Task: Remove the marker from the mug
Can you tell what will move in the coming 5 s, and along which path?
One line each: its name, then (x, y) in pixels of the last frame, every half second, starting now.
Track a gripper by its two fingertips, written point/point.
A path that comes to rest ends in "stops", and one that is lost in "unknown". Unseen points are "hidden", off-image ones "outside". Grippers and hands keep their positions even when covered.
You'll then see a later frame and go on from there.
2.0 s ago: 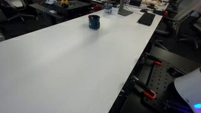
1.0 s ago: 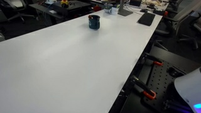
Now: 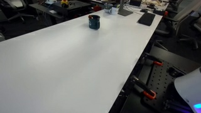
gripper: outside outside outside outside outside/(101, 3) (102, 3)/(100, 8) (101, 4)/(100, 8) (97, 12)/(97, 16) (97, 17)/(98, 20) stops

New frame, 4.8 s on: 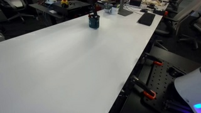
orange marker: (93, 20) (93, 20) (93, 20) (93, 20) (93, 20) (93, 20) (94, 20) (96, 17) (96, 10) (91, 16) (90, 25)
dark teal mug: (94, 22) (94, 22) (94, 22) (94, 22) (94, 22) (94, 22) (95, 22) (97, 22) stops
gripper: (96, 17)/(97, 20) (96, 17)/(97, 19) (94, 13)/(94, 15) (92, 11)/(92, 13) (92, 16)/(92, 17) (92, 18)/(92, 19) (93, 18)/(93, 19) (95, 15)/(95, 16) (95, 8)/(95, 8) (90, 12)/(90, 13) (89, 25)/(89, 26)

